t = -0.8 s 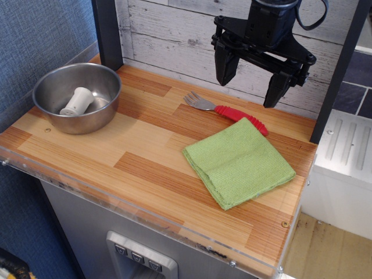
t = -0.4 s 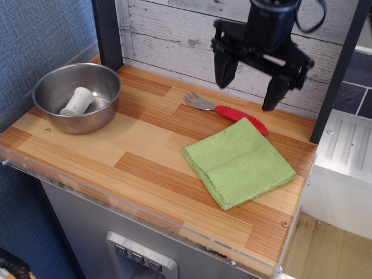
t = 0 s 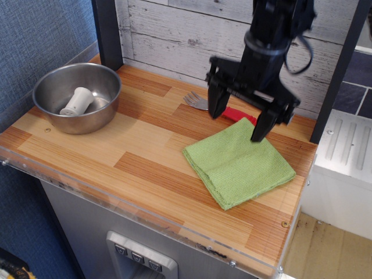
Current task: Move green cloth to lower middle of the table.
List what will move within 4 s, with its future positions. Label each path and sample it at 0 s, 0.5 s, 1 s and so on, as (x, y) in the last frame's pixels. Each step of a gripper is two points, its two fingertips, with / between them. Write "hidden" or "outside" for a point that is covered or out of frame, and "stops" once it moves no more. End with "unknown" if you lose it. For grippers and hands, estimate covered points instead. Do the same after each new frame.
green cloth: (238, 163) (238, 163) (235, 164) (225, 166) (205, 168) (160, 173) (151, 172) (142, 172) (140, 172)
black robot gripper: (214, 117)/(255, 141) (203, 141)/(241, 166) (199, 155)/(235, 179) (188, 164)/(225, 186) (167, 168)/(205, 188) (124, 172)/(164, 190) (117, 160)/(161, 176) (111, 147)/(158, 161) (110, 121)/(160, 134)

